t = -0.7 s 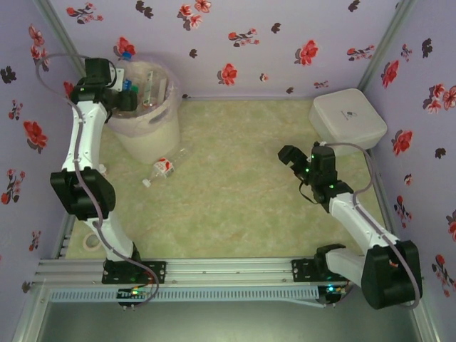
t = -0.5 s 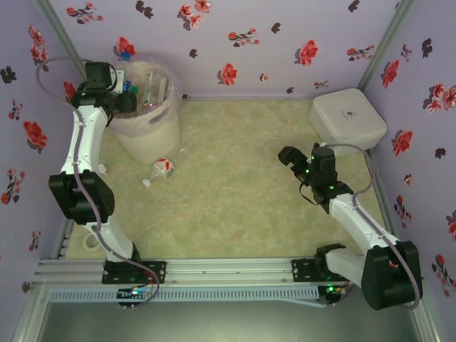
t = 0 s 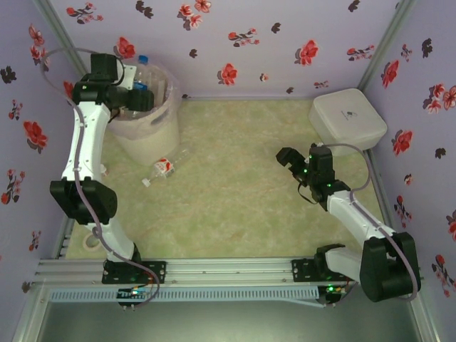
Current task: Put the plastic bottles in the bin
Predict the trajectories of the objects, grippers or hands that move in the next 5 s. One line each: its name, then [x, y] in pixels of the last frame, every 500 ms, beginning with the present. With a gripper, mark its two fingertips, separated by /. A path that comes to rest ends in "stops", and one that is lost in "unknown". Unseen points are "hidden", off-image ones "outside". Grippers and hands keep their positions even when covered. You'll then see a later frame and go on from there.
red-label clear plastic bottle: [167, 165] [167, 165] [167, 165] [167, 165] [167, 165] hidden hidden [177, 169] [189, 172] [195, 170] [205, 164]
robot's left gripper: [126, 99]/[148, 101] [121, 91]/[142, 92] [131, 96]/[144, 97] [123, 89]/[150, 92] [170, 110]/[196, 129] [185, 163]/[205, 180] [158, 163]/[181, 174] [172, 170]/[194, 181] [185, 167]/[207, 178] [182, 172]/[201, 180] [192, 174]/[204, 180]

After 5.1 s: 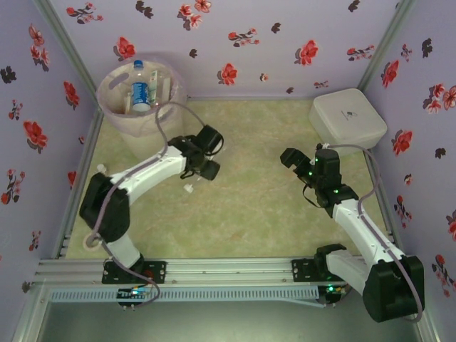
red-label clear plastic bottle: [207, 163] [142, 62] [129, 73] [121, 80] [120, 81] stops
robot's left gripper: [199, 165]/[211, 171] [132, 69]/[148, 70] [110, 78]/[123, 76] [104, 79]/[128, 75] [113, 80]/[124, 78] [119, 89]/[128, 87] [103, 85]/[131, 80] [109, 153]/[137, 147] [120, 165]/[145, 160] [123, 162]/[147, 159] [125, 159]/[149, 156]
robot's right gripper: [286, 154]/[302, 167] [286, 156]/[302, 169] [288, 157]/[304, 170] [288, 158]/[304, 171] [288, 159]/[304, 172] [287, 158]/[303, 172] [288, 148]/[308, 160] [300, 151]/[326, 157] [304, 161]/[330, 163] [305, 158]/[330, 161] [308, 156]/[332, 161]

